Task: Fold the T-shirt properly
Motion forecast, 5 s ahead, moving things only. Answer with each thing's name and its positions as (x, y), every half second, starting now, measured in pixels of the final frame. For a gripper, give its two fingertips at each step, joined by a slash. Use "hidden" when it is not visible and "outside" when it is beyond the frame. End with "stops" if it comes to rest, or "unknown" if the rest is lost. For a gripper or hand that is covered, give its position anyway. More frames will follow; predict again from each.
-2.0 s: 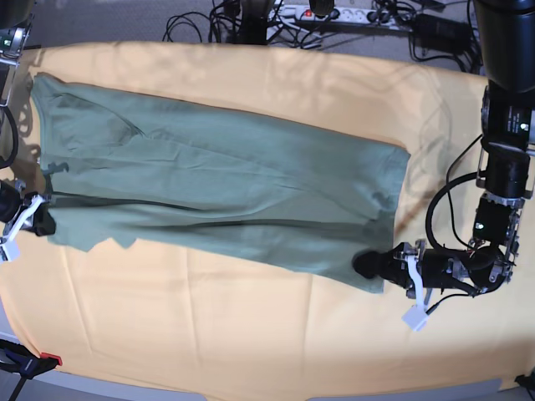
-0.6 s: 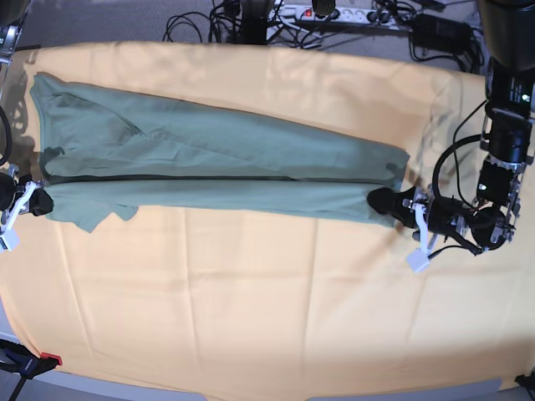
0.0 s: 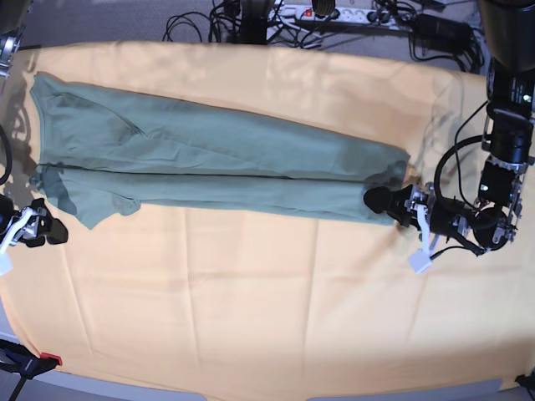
robot's left gripper: (379, 206)/(367, 201) (379, 207)/(367, 201) (379, 207)/(367, 201) (379, 207)/(367, 200) (389, 211)/(377, 203) (430, 258)/(419, 255) (485, 282)/(476, 283) (498, 275)/(490, 276) (465, 199)/(456, 202) (416, 191)/(407, 193) (387, 185)/(377, 185)
robot's right gripper: (63, 247)/(43, 250) (88, 226)/(62, 227) (110, 222)/(94, 224) (94, 229)/(92, 229) (105, 174)/(104, 175) (94, 147)/(79, 158) (66, 200)/(55, 208) (83, 173)/(83, 173) (89, 156)/(88, 157) stops

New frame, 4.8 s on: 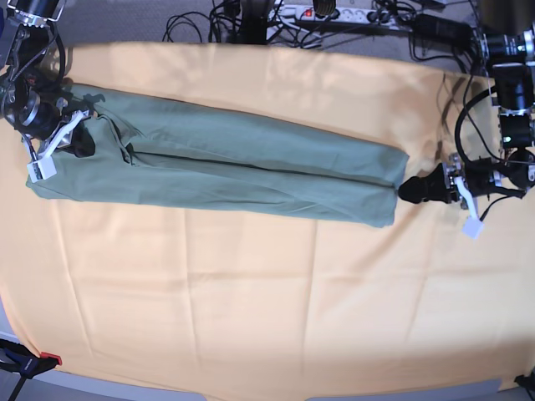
green T-shirt: (204, 160) (204, 160) (203, 161) (201, 165) (205, 171) (202, 171) (181, 166) (166, 161) (155, 158) stops
robot's left gripper: (401, 189)/(392, 190) (369, 195)/(360, 193) (357, 199)/(356, 199) (355, 225)/(354, 225) (359, 235)/(357, 235) (368, 234)/(367, 234) (306, 238)/(305, 238) (239, 231)/(238, 230) (227, 206)/(226, 206) (207, 219)/(200, 216) (203, 230)/(202, 230)
robot's right gripper: (90, 157)/(89, 157) (89, 158)/(89, 158) (89, 159)/(89, 159) (89, 159)/(88, 159) (87, 159)/(86, 159) (87, 160)/(86, 160) (86, 160)/(85, 160) (86, 160)/(85, 160) (86, 160)/(85, 160) (87, 160)/(86, 160) (75, 167)/(74, 168)

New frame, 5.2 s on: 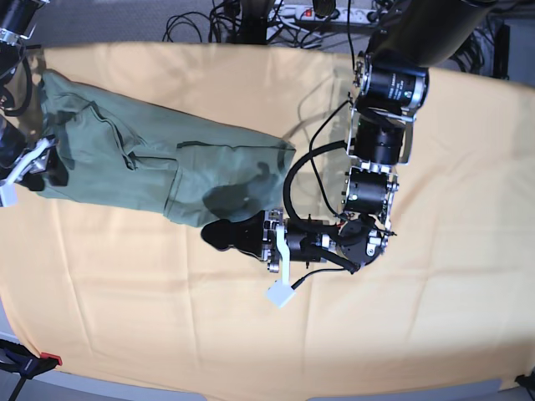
green T-shirt: (156, 159) (156, 159) (156, 159) (131, 161) (129, 165) (151, 172) (164, 176) (167, 176) stops
robot's left gripper: (205, 238)/(205, 238) (282, 262)/(282, 262) (306, 266)/(306, 266) (306, 266)/(306, 266) (306, 264)/(306, 264) (305, 260)/(305, 260) (306, 260)/(306, 260) (306, 260)/(306, 260) (305, 257)/(305, 256) (306, 238)/(306, 238) (306, 243)/(306, 243)
robot's right gripper: (64, 189)/(45, 193) (28, 148)/(12, 139) (68, 140)/(58, 134) (54, 154)/(53, 153) (32, 198)/(30, 198) (134, 198)/(132, 199) (233, 171)/(211, 195) (235, 162)/(215, 190) (223, 167)/(201, 196) (193, 201)/(166, 229) (206, 188)/(181, 212)

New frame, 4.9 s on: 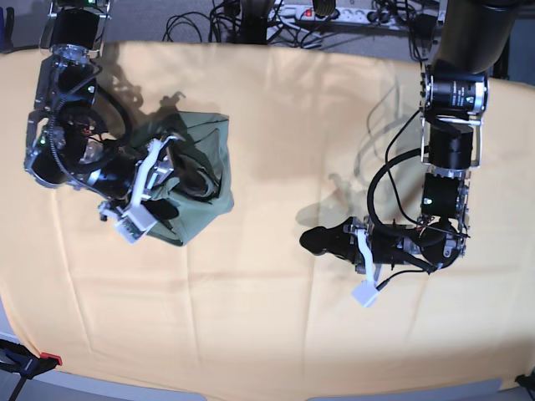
green T-shirt: (171, 176) (171, 176) (183, 174) (185, 173) (186, 172) (185, 172) (185, 171) (183, 168) (182, 165) stops
robot's left gripper: (306, 244)/(306, 244) (306, 244)/(306, 243) (306, 243)/(306, 243) (309, 239)/(308, 239) (291, 267)/(290, 267) (246, 222)/(246, 221) (246, 222)/(246, 221) (248, 222)/(248, 222) (268, 224)/(268, 223) (269, 226)/(263, 205) (263, 198)/(257, 174)
robot's right gripper: (204, 191)/(180, 216) (205, 209)/(202, 211) (251, 206)/(224, 234) (191, 195)/(162, 224) (136, 200)/(134, 201) (152, 150)/(130, 165) (152, 145)/(131, 158) (137, 147)/(135, 148) (120, 148)/(97, 154) (134, 155)/(108, 167) (130, 158)/(104, 171)

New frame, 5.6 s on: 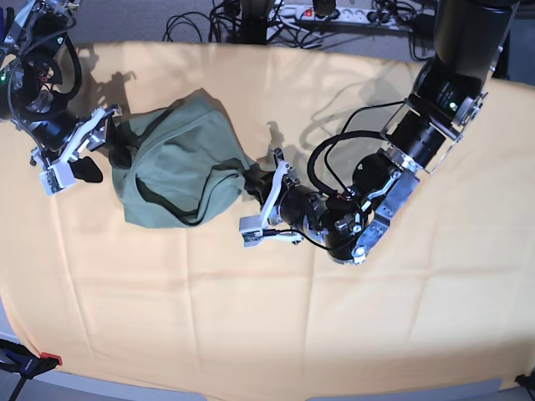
green T-shirt: (179, 164) (193, 177) (197, 182) (196, 182) (202, 188) (208, 194) (203, 188) (201, 192) stops
robot's left gripper: (247, 182)/(247, 180) (259, 222)/(258, 220) (264, 234)/(263, 232) (263, 233)/(262, 231) (268, 249)/(267, 247) (303, 288)/(301, 286) (291, 263)/(286, 256) (281, 281)/(274, 260) (250, 208)/(244, 187) (246, 172)/(242, 146) (250, 188)/(243, 161)
robot's right gripper: (128, 171)/(102, 185) (127, 175)/(101, 188) (149, 151)/(126, 168) (158, 150)/(132, 167) (139, 153)/(137, 154) (143, 142)/(141, 143) (145, 140)/(136, 146) (147, 139)/(134, 147) (146, 151)/(133, 159) stops

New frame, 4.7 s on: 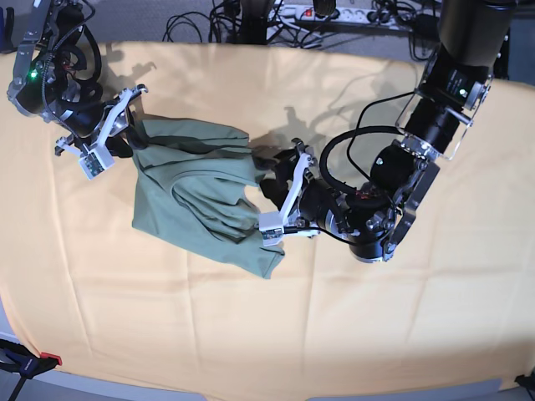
green T-shirt: (201, 193) (201, 193) (200, 193) (201, 194) (200, 193) (199, 189) (198, 184) (203, 182) (208, 180) (210, 177) (211, 176)
robot's left gripper: (262, 184)/(256, 157) (249, 180)/(249, 179) (246, 187)/(246, 186) (262, 204)/(262, 204) (253, 184)/(253, 183) (251, 175)/(251, 174) (257, 165)/(256, 164) (270, 142)/(269, 141) (285, 142)/(285, 141) (299, 152)/(294, 131) (284, 152)/(284, 152)
robot's right gripper: (146, 151)/(133, 159) (146, 151)/(133, 160) (135, 156)/(133, 157) (138, 156)/(136, 158) (147, 146)/(145, 147) (157, 128)/(156, 129) (157, 118)/(155, 120) (165, 127)/(150, 141) (163, 158)/(147, 172) (149, 189)/(131, 202) (134, 220)/(133, 220)

